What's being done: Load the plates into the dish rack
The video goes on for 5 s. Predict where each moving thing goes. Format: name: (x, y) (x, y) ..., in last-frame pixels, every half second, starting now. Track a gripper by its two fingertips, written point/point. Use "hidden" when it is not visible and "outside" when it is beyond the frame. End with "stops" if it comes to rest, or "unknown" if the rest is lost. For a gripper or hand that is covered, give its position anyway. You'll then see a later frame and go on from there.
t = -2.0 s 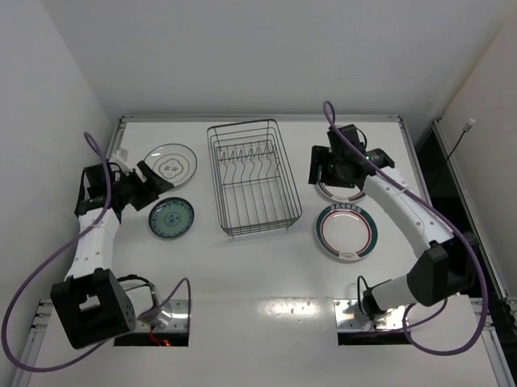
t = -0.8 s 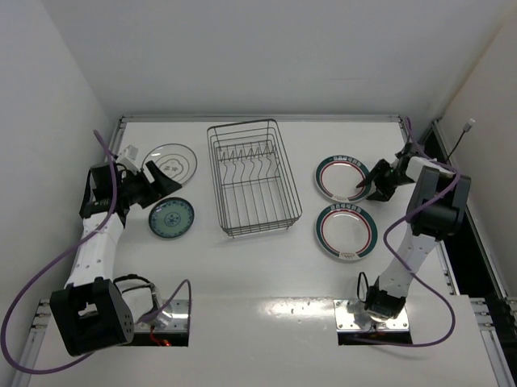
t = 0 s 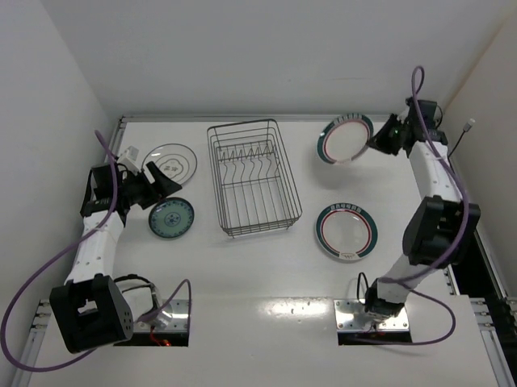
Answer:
green and red rimmed plate: (345, 139) (305, 125) (289, 142) (278, 144) (273, 147) stops
green and red rimmed plate: (347, 231) (347, 231) (347, 231) (347, 231) (347, 231) (347, 231) (347, 231) (345, 231) (333, 219) (319, 157) (292, 114)
robot's right gripper: (368, 143)/(368, 143) (330, 121)/(330, 121) (305, 132)/(305, 132) (285, 132)/(285, 132) (279, 136)/(280, 136) (273, 144)/(284, 140) (363, 156)/(386, 162) (367, 226)/(379, 242) (351, 236)/(353, 240) (360, 196)/(361, 196) (317, 122)/(317, 122)

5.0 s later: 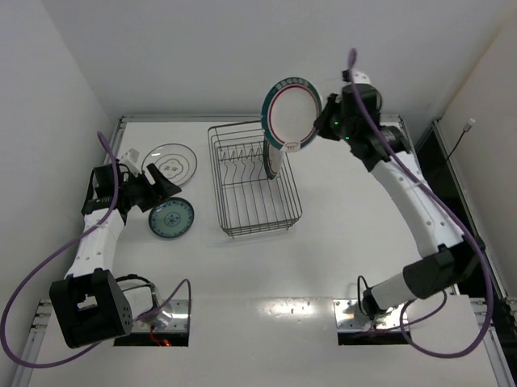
green and red rimmed plate: (292, 114) hidden hidden hidden (259, 150) stops
white plate with flower outline: (169, 166) (169, 166) (169, 166) (169, 166) (169, 166) (169, 166) (169, 166) (169, 166) (171, 163) (172, 151) (175, 134)
robot's left gripper: (167, 197)/(180, 189) (167, 197)/(180, 189) (167, 198)/(180, 190) (168, 198)/(180, 190) (164, 200)/(178, 191) (147, 213)/(163, 198) (149, 201)/(157, 183) (152, 184)/(155, 175) (157, 179)/(157, 179) (156, 164)/(156, 164) (159, 150)/(159, 150)
robot's right gripper: (317, 122)/(317, 122) (282, 129)/(282, 129) (273, 133)/(273, 133) (261, 148)/(263, 147) (254, 149)/(271, 144) (273, 145)/(285, 142) (264, 170)/(264, 170) (265, 173)/(265, 173) (269, 176)/(269, 176) (252, 162)/(252, 162) (251, 155)/(251, 155)

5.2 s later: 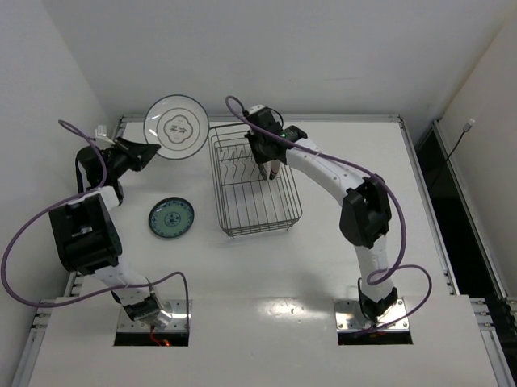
white plate with flower outline: (176, 127) (194, 127) (223, 136) (243, 126) hidden (257, 152) stops
small blue patterned plate: (171, 218) (171, 218) (171, 218) (171, 218) (171, 218) (171, 218) (171, 218) (174, 215) (177, 212) (183, 196) (211, 186)
robot's left gripper: (159, 145)/(159, 145) (176, 143)/(176, 143) (202, 148)/(202, 148) (187, 150)/(199, 138) (149, 162)/(170, 146) (147, 168)/(168, 152) (148, 169)/(168, 153) (135, 209)/(152, 188) (166, 237)/(172, 226) (176, 225)/(176, 225) (200, 194)/(200, 194)
robot's right gripper: (260, 156)/(260, 156) (241, 141)/(254, 138) (245, 138)/(245, 138) (264, 129)/(264, 129) (267, 140)/(267, 140) (265, 142)/(266, 142) (252, 156)/(269, 152) (242, 131)/(273, 127) (251, 174)/(278, 168) (255, 187)/(279, 179) (237, 204)/(253, 201)

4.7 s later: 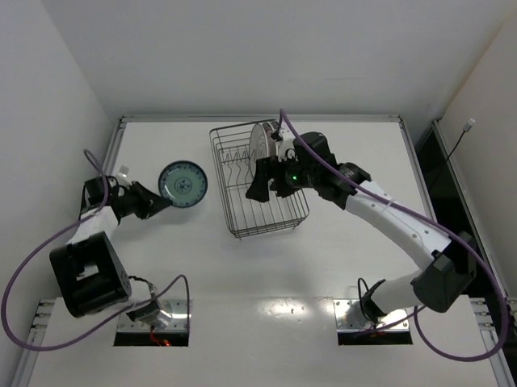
green and red rimmed plate: (275, 150) (275, 150) (275, 150) (275, 150) (275, 150) (275, 150) (280, 150) (283, 150) (283, 150) (280, 151) (281, 159)
small blue patterned plate: (183, 184) (229, 187) (257, 167) (258, 148) hidden (253, 160) (256, 163) (257, 164) (257, 164) (255, 165) (255, 169)
wire dish rack: (258, 179) (258, 179) (258, 179) (258, 179) (258, 179) (258, 179) (265, 180) (269, 181) (269, 181) (265, 181) (262, 187)
robot's left gripper: (173, 201)/(173, 201) (218, 201)/(218, 201) (210, 191)/(218, 187) (170, 198)/(182, 192) (160, 202)/(173, 195) (161, 202)/(173, 196) (163, 206)/(176, 200) stops
robot's right gripper: (247, 194)/(268, 188) (237, 204)/(247, 203) (261, 191)/(262, 191) (266, 160)/(267, 159) (257, 158)/(259, 157) (259, 168)/(260, 167) (257, 169)/(266, 168) (248, 149)/(265, 147) (322, 186)/(335, 187) (318, 209)/(318, 209) (305, 227)/(305, 227)

